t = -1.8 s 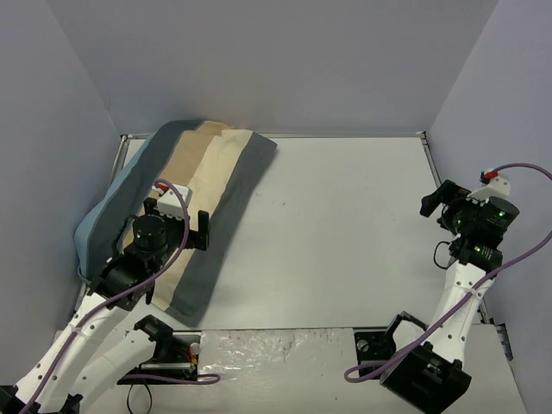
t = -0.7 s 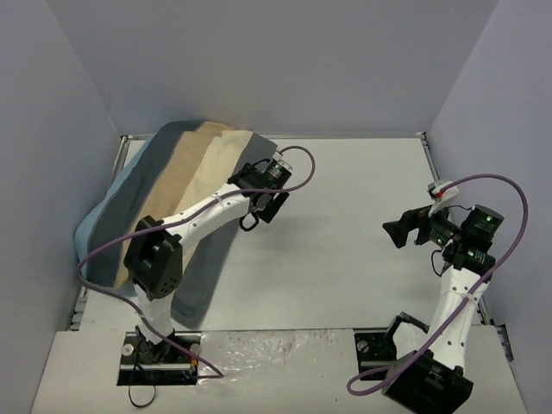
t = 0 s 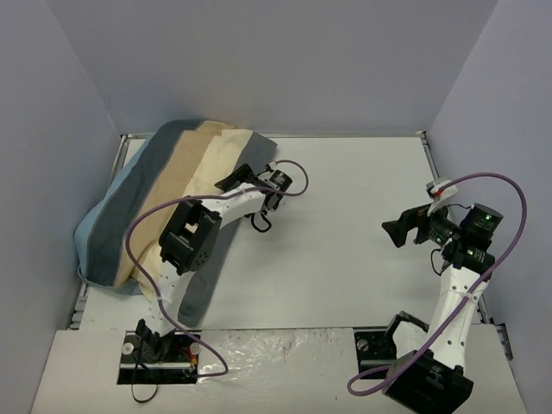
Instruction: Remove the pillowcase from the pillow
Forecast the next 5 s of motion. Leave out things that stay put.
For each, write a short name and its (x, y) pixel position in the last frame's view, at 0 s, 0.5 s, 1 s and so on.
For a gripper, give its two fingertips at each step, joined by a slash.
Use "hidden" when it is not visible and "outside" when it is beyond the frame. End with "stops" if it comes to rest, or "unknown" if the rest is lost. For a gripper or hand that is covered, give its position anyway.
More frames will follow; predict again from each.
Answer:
blue striped pillowcase: (175, 216) (172, 215) (241, 222) (247, 209) (260, 206) (272, 212) stops
robot's left gripper: (220, 187)/(233, 204) (215, 197)/(215, 198) (253, 178)/(254, 179) (232, 181)/(232, 182) (255, 147)/(257, 148) (247, 136)/(273, 146) (274, 204)/(298, 218) (271, 199)/(295, 205) (287, 206)/(294, 207) (269, 212)/(269, 212) (266, 213)/(282, 213)
robot's right gripper: (383, 223)/(408, 210) (383, 224)/(408, 211) (383, 224)/(407, 211) (382, 224)/(407, 209) (380, 224)/(404, 208) (370, 217)/(391, 201) (349, 201)/(371, 196) (339, 200)/(358, 197) (345, 201)/(348, 200) (369, 200)/(369, 200) (374, 217)/(374, 217)

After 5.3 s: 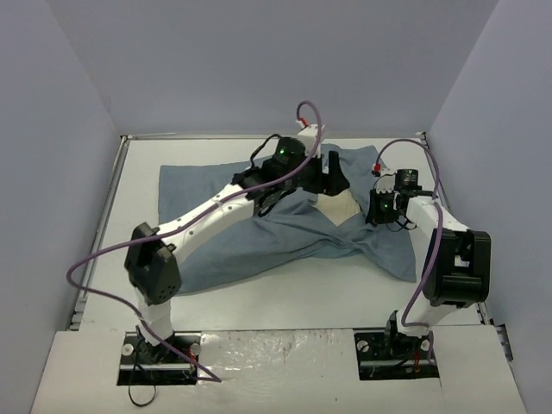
blue striped pillowcase: (275, 215) (275, 215) (275, 215) (270, 214) (260, 211) (259, 214) (266, 237) (265, 236) (265, 243) (262, 245) (269, 245)
cream pillow with yellow edge: (279, 213) (279, 213) (279, 213) (274, 211) (266, 205) (269, 209) (272, 232) (273, 230) (280, 234) (283, 234) (285, 235)
robot's left gripper: (329, 180)/(348, 185) (328, 209)/(348, 214) (330, 208)/(343, 212) (321, 201)/(321, 201) (321, 174)/(321, 174) (315, 172)/(315, 172) (307, 218)/(307, 218) (310, 205)/(310, 205) (305, 197)/(305, 197) (310, 199)/(310, 199) (328, 201)/(328, 201)
robot's right gripper: (367, 221)/(367, 221) (367, 220)/(367, 220) (365, 220)/(365, 220) (361, 219)/(361, 219) (339, 217)/(339, 217) (334, 229)/(336, 228) (353, 205)/(365, 198) (346, 213)/(346, 213) (356, 210)/(356, 210) (343, 220)/(343, 220) (401, 182)/(422, 180)

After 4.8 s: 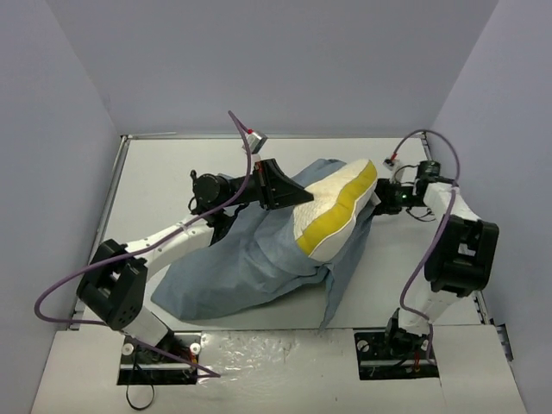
blue striped pillowcase: (265, 245) (275, 246) (279, 246) (280, 247) (284, 245) (292, 239) (299, 233) (304, 232) (302, 226) (291, 217) (274, 209)
cream pillow with yellow edge: (285, 232) (285, 240) (288, 242) (289, 243) (294, 241) (308, 231) (319, 223) (324, 221) (326, 216) (336, 206) (363, 195)
robot's left gripper: (315, 196)/(315, 196) (341, 219)/(341, 220) (348, 235)/(348, 235) (349, 234)/(349, 234) (352, 229)/(357, 232) (283, 166)/(299, 166) (202, 225)/(224, 214) (237, 219)/(245, 214) (226, 212)/(226, 212) (181, 201)/(181, 201) (155, 197)/(155, 197)
robot's right gripper: (359, 211)/(368, 210) (400, 180)/(425, 180) (352, 213)/(370, 215) (349, 222)/(365, 230) (352, 223)/(353, 223) (374, 202)/(375, 202) (382, 196)/(383, 195) (385, 196)/(386, 196) (388, 196)/(389, 196) (408, 184)/(409, 184) (435, 180)/(437, 180)

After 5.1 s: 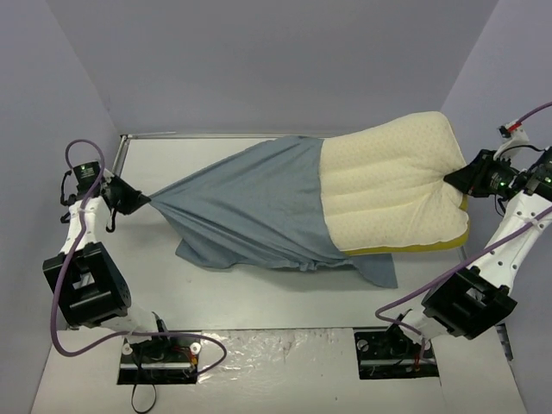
blue striped pillowcase: (269, 207) (296, 213) (266, 204) (257, 202) (259, 202) (257, 202) (242, 202) (228, 207) (206, 206) (196, 205) (196, 206)
cream pillow with yellow edge: (369, 192) (375, 204) (347, 197) (338, 194) (345, 189) (357, 183) (357, 189) (370, 201) (369, 203) (354, 205) (352, 205)
robot's left gripper: (147, 200)/(147, 200) (158, 183)/(170, 173) (267, 225)/(284, 239) (271, 235)/(283, 259) (266, 234)/(266, 234) (215, 210)/(215, 210) (184, 210)/(184, 210) (147, 192)/(147, 192) (138, 174)/(138, 174) (169, 160)/(169, 160) (175, 162)/(175, 162)
robot's right gripper: (447, 177)/(448, 177) (433, 176)/(434, 176) (406, 179)/(407, 179) (406, 175)/(407, 175) (409, 171)/(410, 171) (433, 165)/(434, 165) (434, 168)/(436, 168) (449, 155)/(451, 156) (403, 149)/(405, 148) (394, 147)/(422, 139) (276, 220)/(292, 197)

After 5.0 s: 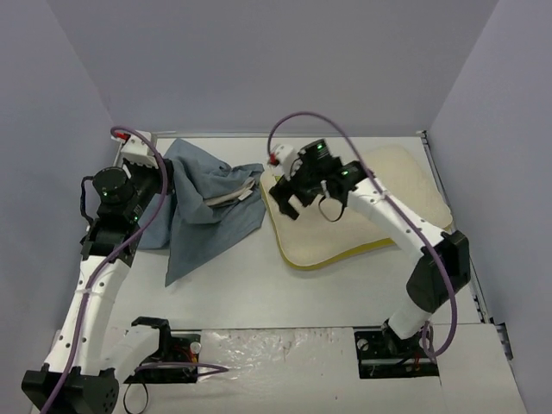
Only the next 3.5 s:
cream pillow with yellow edge: (352, 205) (354, 205) (359, 212) (365, 224) (356, 235) (352, 237) stops
robot's left gripper: (175, 161)/(175, 161) (179, 175)/(179, 175) (213, 169)/(213, 169) (238, 190)/(254, 194) (217, 170)/(242, 177) (182, 197)/(212, 207) (167, 210)/(199, 220) (172, 211)/(204, 222)
robot's right gripper: (282, 211)/(298, 189) (287, 233)/(301, 218) (324, 210)/(324, 210) (331, 263)/(331, 263) (324, 274)/(321, 250) (358, 186)/(388, 168) (396, 190)/(433, 190) (402, 199)/(438, 204)

